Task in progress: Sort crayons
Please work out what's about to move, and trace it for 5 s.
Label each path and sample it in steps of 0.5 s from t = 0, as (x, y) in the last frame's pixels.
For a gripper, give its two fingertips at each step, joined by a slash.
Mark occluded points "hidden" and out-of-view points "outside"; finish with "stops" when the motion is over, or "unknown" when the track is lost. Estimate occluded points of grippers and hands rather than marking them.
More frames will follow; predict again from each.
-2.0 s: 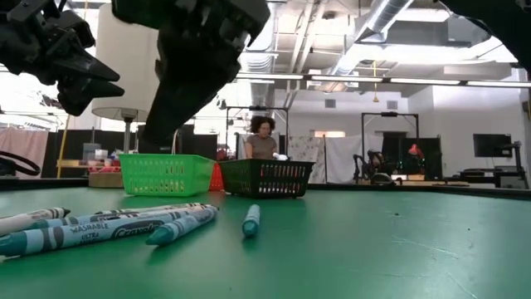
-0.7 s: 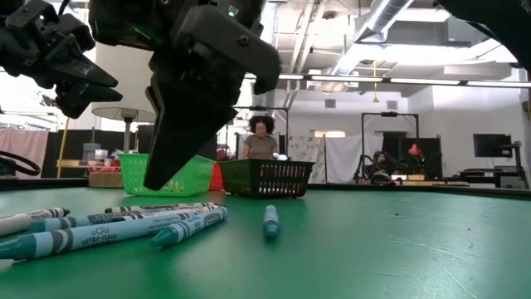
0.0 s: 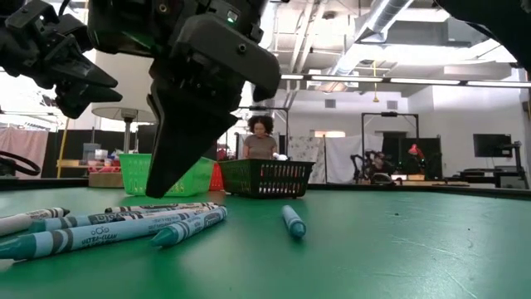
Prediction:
teal crayon: (293, 221) (270, 221) (280, 221) (277, 221) (281, 221) (279, 221) (277, 221) (277, 221) (278, 222) (281, 222) (283, 222)
teal crayon: (100, 222) (100, 222) (100, 222) (100, 222) (100, 222) (100, 222) (100, 222) (107, 222) (116, 223) stops
black crayon with pale wrapper: (161, 209) (161, 209) (161, 209) (161, 209) (161, 209) (162, 209) (164, 209) (168, 210) (174, 206) (179, 183) (202, 141)
black crayon with pale wrapper: (168, 215) (168, 215) (168, 215) (168, 215) (168, 215) (169, 215) (170, 215) (175, 216) (181, 217) stops
robot's right gripper: (157, 185)/(155, 182) (153, 183)/(152, 180) (151, 156)/(150, 155) (141, 141)/(141, 141) (139, 144)/(138, 144) (148, 192)/(146, 188) (145, 192)/(143, 188) (143, 193)/(141, 189) (143, 231)/(141, 224) (139, 208)/(139, 208) (164, 136)/(164, 136)

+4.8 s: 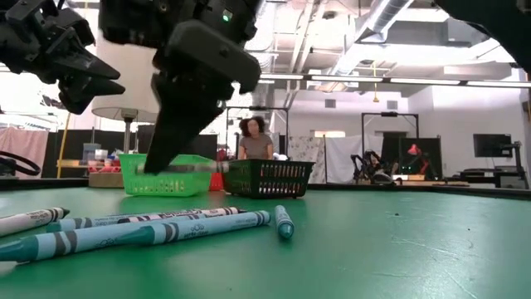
black crayon with pale wrapper: (183, 169) (231, 100) (275, 64) (319, 19) hidden (303, 51) (269, 111) (267, 143) (265, 150) hidden hidden
robot's left gripper: (125, 89)/(122, 77) (125, 89)/(121, 77) (127, 79)/(122, 67) (127, 79)/(122, 67) (127, 78)/(122, 65) (130, 65)/(125, 51) (130, 75)/(127, 62) (129, 80)/(126, 68) stops
robot's right gripper: (152, 164)/(152, 164) (205, 103)/(205, 103) (253, 67)/(253, 67) (298, 26)/(298, 26) outside (286, 39)/(287, 39) (259, 108)/(259, 109) (263, 137)/(264, 137) (261, 151)/(261, 151) (258, 150)/(263, 151) (255, 75)/(260, 79)

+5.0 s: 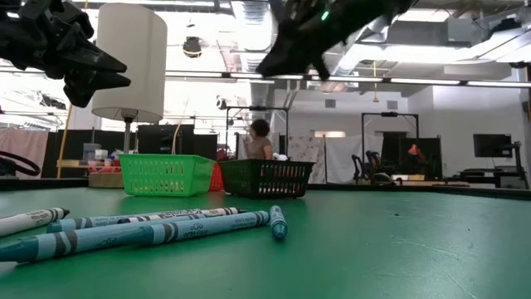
robot's left gripper: (131, 82)/(128, 70) (129, 87)/(127, 76) (115, 117)/(113, 110) (98, 141)/(95, 138) (97, 143)/(93, 140) (95, 145)/(92, 142) (95, 145)/(92, 142) (95, 145)/(92, 142) (101, 140)/(101, 138) stops
robot's right gripper: (255, 75)/(260, 79) (287, 58)/(289, 63) (218, 66)/(221, 75) (184, 15)/(188, 28) (184, 15)/(188, 29) (186, 21)/(190, 34) (197, 58)/(201, 67) (191, 47)/(194, 56) (189, 41)/(192, 51) (195, 59)/(199, 67) (194, 62)/(198, 70)

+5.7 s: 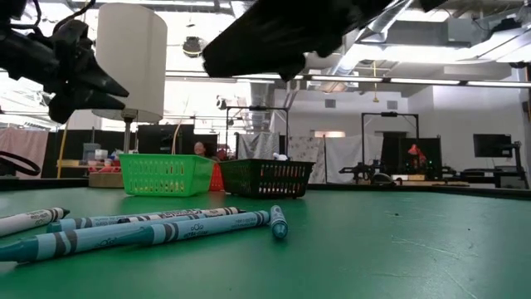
teal crayon: (278, 222) (278, 222) (278, 222) (278, 222) (278, 222) (292, 222) (334, 223) (400, 224) (450, 224) (465, 225) (453, 224)
teal crayon: (118, 223) (118, 223) (118, 223) (118, 223) (118, 223) (118, 223) (117, 222) (112, 219) (113, 213) (124, 208) (128, 206)
black crayon with pale wrapper: (181, 217) (181, 217) (181, 217) (181, 217) (181, 217) (180, 217) (178, 217) (174, 216) (172, 212) (189, 187) (217, 141)
robot's left gripper: (126, 103)/(129, 93) (135, 42)/(131, 25) (137, 49)/(132, 31) (149, 54)/(144, 37) (146, 38)/(138, 19) (146, 39)/(138, 20) (146, 39)/(138, 21) (145, 44)/(137, 26) (146, 44)/(138, 25) stops
robot's right gripper: (206, 57)/(207, 66) (215, 52)/(214, 62) (220, 65)/(219, 72) (235, 104)/(232, 108) (216, 141)/(211, 141) (235, 204)/(226, 194) (240, 212)/(231, 203) (237, 210)/(234, 208) (235, 207)/(235, 207) (238, 181)/(238, 181) (256, 117)/(256, 117)

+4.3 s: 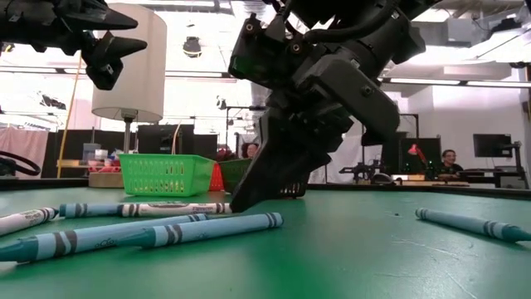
teal crayon: (475, 225) (451, 224) stops
black crayon with pale wrapper: (179, 209) (204, 154) (236, 120) (247, 140) (256, 160) (257, 173) hidden hidden hidden hidden hidden
robot's left gripper: (148, 46)/(142, 28) (148, 45)/(142, 28) (148, 43)/(141, 25) (150, 46)/(144, 29) (150, 48)/(144, 32) (150, 48)/(144, 32) (150, 48)/(144, 32) (137, 34)/(126, 14) (139, 41)/(128, 21) (148, 58)/(140, 39) (158, 82)/(159, 67)
robot's right gripper: (236, 201)/(236, 201) (252, 140)/(252, 140) (265, 106)/(265, 106) (269, 99)/(269, 99) (271, 145)/(271, 145) (269, 158)/(269, 158) (266, 162)/(272, 161) (294, 98)/(295, 107) (473, 121)/(472, 129) (484, 115)/(480, 124) (416, 139)/(424, 143)

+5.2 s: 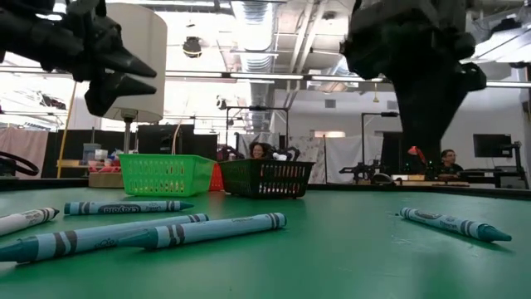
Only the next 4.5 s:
teal crayon: (454, 224) (454, 224) (454, 224) (454, 224) (456, 224) (457, 224) (404, 188) (340, 153) (291, 134) (266, 125)
robot's left gripper: (157, 90)/(158, 76) (155, 94)/(156, 77) (155, 92)/(155, 74) (152, 88)/(151, 69) (153, 88)/(151, 70) (152, 91)/(152, 73) (151, 93)/(151, 75) (151, 94)/(151, 76) (151, 95)/(151, 77) (149, 102)/(150, 85)
robot's right gripper: (408, 145)/(419, 148) (417, 176)/(453, 194) (428, 191)/(462, 207) (415, 205)/(447, 208) (431, 225)/(461, 222) (437, 225)/(445, 224) (385, 195)/(386, 195) (302, 126)/(302, 126) (264, 124)/(264, 124) (265, 122)/(266, 122)

